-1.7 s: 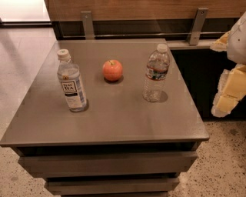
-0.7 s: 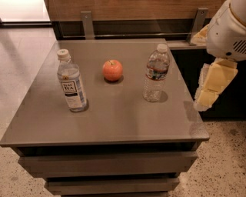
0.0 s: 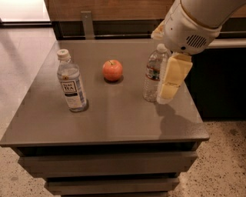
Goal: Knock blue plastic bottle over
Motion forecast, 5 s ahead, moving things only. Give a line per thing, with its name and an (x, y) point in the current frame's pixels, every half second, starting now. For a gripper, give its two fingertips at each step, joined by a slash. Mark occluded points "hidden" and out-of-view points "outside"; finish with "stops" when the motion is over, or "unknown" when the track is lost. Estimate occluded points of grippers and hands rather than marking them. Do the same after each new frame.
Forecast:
robot gripper: (162, 102)/(152, 36) (154, 104)/(143, 37) (136, 105)/(122, 38) (116, 108)/(100, 42) (104, 115)/(94, 49) (97, 122)/(93, 55) (93, 126)/(94, 60) (88, 126)/(94, 62) (85, 125)/(96, 63) (82, 123)/(97, 65) (76, 120)/(93, 64)

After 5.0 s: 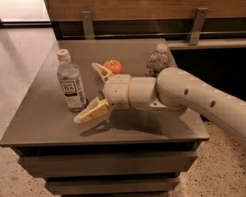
blue-labelled plastic tea bottle: (72, 83) (72, 83) (71, 83) (70, 84) (68, 84) (71, 83) (75, 76) (78, 68) (78, 65) (70, 56) (65, 50)
robot gripper: (76, 120)/(93, 64) (70, 118)/(90, 63) (66, 107)/(81, 67) (62, 97)/(73, 72) (61, 97)/(71, 73) (64, 95)/(74, 70) (70, 89)/(77, 64) (75, 82)/(80, 56) (76, 80)/(80, 52) (71, 73)/(73, 43) (70, 68)/(67, 37)

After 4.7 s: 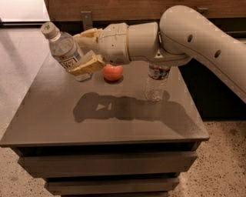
blue-labelled plastic tea bottle: (68, 53) (64, 49) (61, 45) (59, 45) (61, 56) (63, 66) (66, 73) (69, 77) (72, 82) (70, 79) (68, 77)
robot gripper: (69, 71)/(70, 40) (70, 66)/(65, 35) (71, 61)/(60, 31) (72, 60)/(56, 32) (74, 67)/(56, 44) (76, 74)/(55, 57) (78, 79)/(57, 64) (81, 84)/(60, 68) (83, 89)/(64, 73) (81, 88)/(63, 70) (80, 87)/(62, 66)

